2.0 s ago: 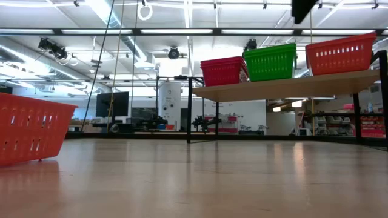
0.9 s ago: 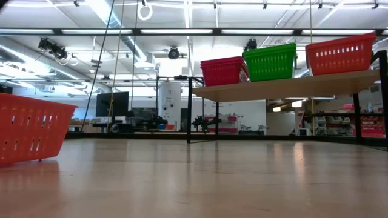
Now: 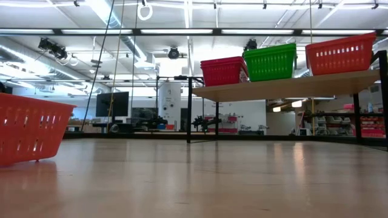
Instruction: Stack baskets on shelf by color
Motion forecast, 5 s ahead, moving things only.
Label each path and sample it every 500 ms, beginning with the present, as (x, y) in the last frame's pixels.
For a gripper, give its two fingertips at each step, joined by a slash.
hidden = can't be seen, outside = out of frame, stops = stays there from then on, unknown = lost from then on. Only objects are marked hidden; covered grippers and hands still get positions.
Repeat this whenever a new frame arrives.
orange plastic basket: (17, 129) (71, 124) (190, 102) (239, 55) (235, 15) (207, 2) (212, 4) (258, 14) (295, 20) (300, 14) (306, 10)
left gripper: outside outside (144, 99)/(149, 96) (145, 68)/(149, 66) (140, 38)/(145, 35) outside outside outside (206, 46)/(210, 41) (179, 53)/(186, 49) (157, 60)/(166, 56)

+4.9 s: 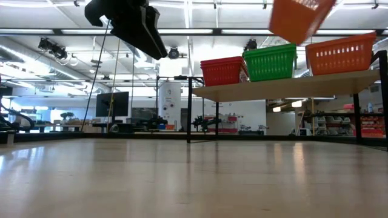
orange plastic basket: (304, 9) (314, 15) (327, 16) (332, 27) (337, 38) (340, 50) (340, 54) stops
left gripper: (158, 59)/(167, 55) (155, 62)/(164, 58) (149, 66)/(158, 62) (149, 66)/(158, 62) (150, 66)/(158, 62) (150, 66)/(158, 62) (149, 66)/(158, 62) (149, 68)/(157, 64) (152, 73)/(158, 70) (154, 77)/(158, 74) (152, 77)/(157, 75)
right gripper: outside (301, 7)/(304, 6) (316, 2)/(319, 1) (322, 13)/(325, 12) (328, 24)/(331, 23) (329, 39)/(334, 37) (323, 40)/(326, 39) (307, 37)/(310, 37) (312, 38)/(316, 38) (317, 41)/(321, 41) (326, 48)/(329, 46)

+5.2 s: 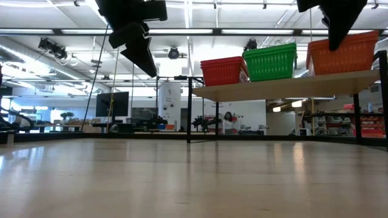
left gripper: (152, 78)/(156, 75) (152, 78)/(156, 75) (152, 78)/(156, 75) outside outside outside outside (114, 1)/(115, 0) (117, 3)/(117, 0) (119, 5)/(119, 1) (119, 4)/(119, 1)
right gripper: (332, 50)/(335, 48) (333, 50)/(337, 48) (327, 44)/(331, 42) outside outside outside outside outside outside outside outside

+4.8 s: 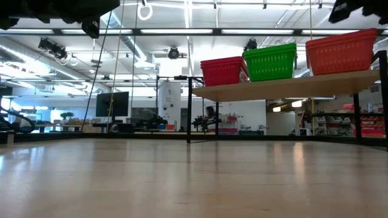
left gripper: (119, 5)/(119, 1) (119, 3)/(119, 0) (121, 6)/(120, 2) (118, 12)/(118, 7) (111, 23)/(111, 18) (104, 32)/(104, 26) (98, 36)/(97, 30) stops

